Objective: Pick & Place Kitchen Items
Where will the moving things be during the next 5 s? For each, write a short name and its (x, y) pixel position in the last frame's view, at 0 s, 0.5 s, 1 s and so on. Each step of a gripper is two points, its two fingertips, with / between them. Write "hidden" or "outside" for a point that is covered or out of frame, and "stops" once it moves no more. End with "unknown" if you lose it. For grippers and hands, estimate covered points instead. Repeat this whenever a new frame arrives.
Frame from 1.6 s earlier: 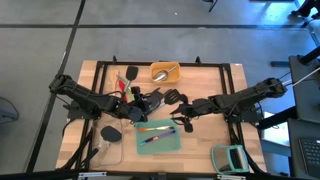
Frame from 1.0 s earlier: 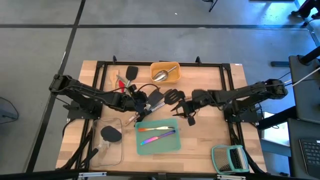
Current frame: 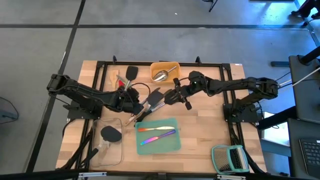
robot's left gripper: (136, 93)/(139, 96) (124, 87)/(127, 89) (122, 94)/(125, 97) (122, 98)/(126, 102) (120, 95)/(125, 99) (119, 90)/(125, 94) (120, 91)/(126, 96) (121, 92)/(126, 97) stops

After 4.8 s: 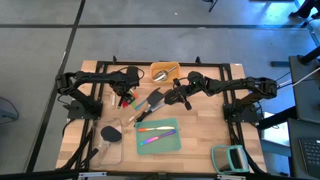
robot's left gripper: (121, 94)/(126, 99) (124, 95)/(129, 100) (122, 87)/(127, 92) (122, 88)/(128, 93) (122, 88)/(128, 93) (122, 89)/(128, 94) (118, 91)/(124, 95) (116, 93)/(122, 98) (113, 91)/(120, 94) (111, 90)/(118, 92) (110, 94)/(117, 95)

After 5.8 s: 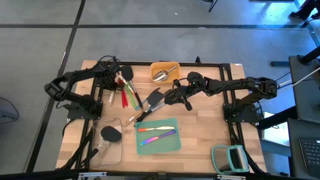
wooden spatula with white handle: (114, 84) (111, 91) (110, 91) (110, 90) (107, 102) (102, 126) (101, 149) (97, 158) (95, 157) (102, 156) (101, 153)
robot's left gripper: (113, 91)/(115, 91) (108, 97)/(110, 97) (107, 100)/(110, 100) (109, 92)/(111, 93) (108, 108)/(110, 109) (102, 123)/(105, 123) (96, 154)/(100, 155) (96, 156)/(99, 157) (95, 156)/(98, 157) (101, 155)/(104, 156) (96, 151)/(98, 152)

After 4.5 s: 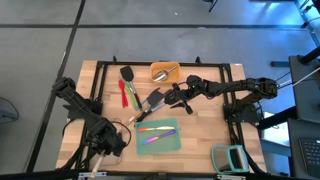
wooden spatula with white handle: (102, 156) (101, 153) (102, 150) (108, 146) (115, 143) (119, 141) stops
clear plastic tray: (107, 143) (107, 143) (107, 142) (109, 140) (110, 138) stops
wide black turner: (103, 143) (103, 143) (103, 143) (104, 141) (105, 138) stops
robot's left gripper: (101, 155)/(104, 156) (96, 151)/(98, 152) (99, 149)/(102, 150) (108, 145)/(111, 147) (107, 145)/(114, 149) (117, 137)/(122, 140) (134, 106)/(138, 109) (133, 92)/(136, 95) (139, 82)/(142, 84) (156, 74)/(159, 76) (153, 76)/(155, 79)
robot's right gripper: (170, 108)/(168, 104) (170, 108)/(168, 104) (170, 108)/(168, 104) (170, 108)/(168, 104) (170, 108)/(168, 104) (170, 108)/(168, 104) (170, 108)/(168, 105) (169, 112)/(167, 108) (167, 108)/(166, 107) (169, 113)/(168, 112) (167, 103)/(168, 100)

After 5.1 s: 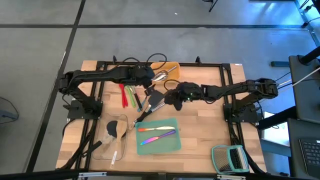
black spatula with steel neck: (131, 85) (131, 85) (131, 85) (131, 85) (132, 86) (132, 86) (134, 86) (138, 85) (137, 82) (140, 80) (150, 83)
robot's left gripper: (150, 78)/(152, 81) (144, 94)/(144, 95) (139, 99)/(140, 101) (131, 94)/(133, 95) (136, 94)/(139, 95) (134, 98)/(140, 99) (135, 101)/(140, 103) (134, 101)/(136, 101) (130, 100)/(133, 100) (139, 97)/(140, 97) (148, 110)/(149, 111)
robot's right gripper: (169, 97)/(171, 94) (173, 94)/(174, 91) (170, 97)/(171, 94) (170, 98)/(170, 95) (170, 106)/(170, 102) (169, 112)/(168, 109) (171, 118)/(169, 115) (171, 118)/(170, 115) (171, 118)/(170, 115) (171, 121)/(169, 118) (170, 133)/(168, 130)

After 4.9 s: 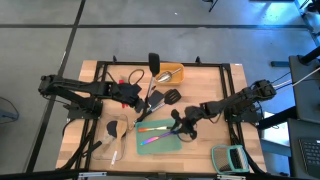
black spatula with steel neck: (150, 82) (150, 88) (150, 95) (151, 99) (154, 102) (156, 104) (157, 104) (158, 104) (158, 107) stops
robot's left gripper: (148, 105)/(149, 106) (150, 115)/(150, 116) (148, 121)/(148, 121) (151, 123)/(151, 123) (154, 127)/(154, 128) (153, 128)/(153, 128) (149, 130)/(149, 130) (137, 111)/(137, 112) (136, 105)/(136, 106) (139, 109)/(140, 112) (144, 112)/(145, 115)
robot's right gripper: (173, 134)/(171, 131) (166, 118)/(166, 116) (159, 110)/(158, 108) (153, 107)/(153, 104) (150, 101)/(150, 98) (151, 105)/(151, 103) (152, 104)/(152, 103) (153, 105)/(153, 104) (152, 109)/(151, 107) (155, 112)/(155, 111) (160, 115)/(159, 113)

